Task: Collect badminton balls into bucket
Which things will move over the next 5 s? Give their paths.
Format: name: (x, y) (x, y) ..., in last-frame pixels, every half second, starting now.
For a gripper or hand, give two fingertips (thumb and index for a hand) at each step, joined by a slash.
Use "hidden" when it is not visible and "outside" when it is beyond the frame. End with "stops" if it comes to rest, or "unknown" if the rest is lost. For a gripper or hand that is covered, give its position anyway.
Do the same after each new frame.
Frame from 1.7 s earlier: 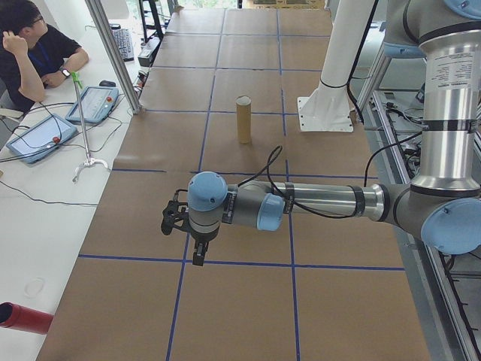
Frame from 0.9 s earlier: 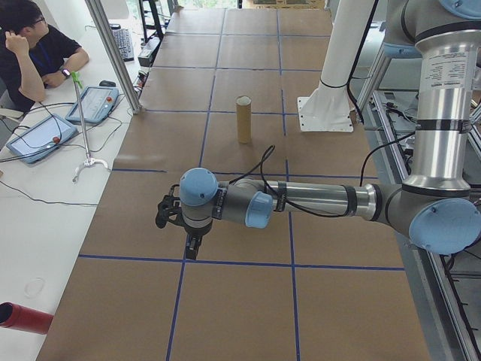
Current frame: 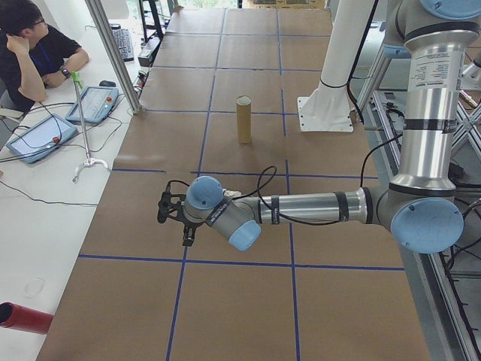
white shuttlecock: (236, 197) (236, 197) (236, 197) (236, 197) (236, 194) (235, 180) (234, 166) (233, 151) (230, 131) (227, 112) (238, 98)
black robot gripper: (186, 247)/(189, 242) (206, 230)/(208, 224) (226, 213)/(227, 206) (238, 202)/(239, 196) (237, 196)/(238, 193) (237, 181)/(236, 177) (236, 165)/(234, 162) (234, 148)/(232, 145) (230, 127)/(231, 124) (226, 106)/(230, 103) (236, 93)/(239, 90)
human hand on the left: (18, 38)/(9, 35) (17, 38)/(8, 34) (16, 38)/(7, 33) (15, 38)/(6, 33) (16, 38)/(8, 33) (25, 38)/(22, 34) (33, 37)/(35, 34) (39, 37)/(44, 33) (39, 36)/(43, 28) (39, 35)/(42, 24) (35, 34)/(37, 25)

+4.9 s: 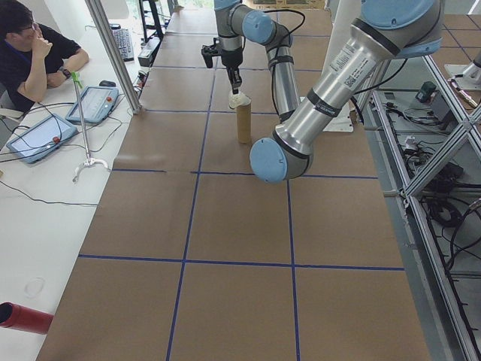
white shuttlecock: (238, 99) (241, 94) (243, 90) (244, 92) (244, 95) (244, 98) stops
black robot gripper: (235, 94)/(238, 91) (239, 88)/(241, 85) (242, 85)/(244, 82) (241, 87)/(243, 84) (227, 93)/(229, 89) (213, 98)/(214, 94) (201, 119)/(202, 115) (197, 200)/(201, 197) (197, 252)/(201, 248) (199, 270)/(202, 265) (201, 272)/(203, 266)
human hand on the left: (35, 34)/(36, 24) (35, 36)/(40, 31) (34, 37)/(42, 37) (32, 36)/(40, 37) (31, 38)/(38, 36) (29, 39)/(35, 35) (28, 40)/(34, 34) stops

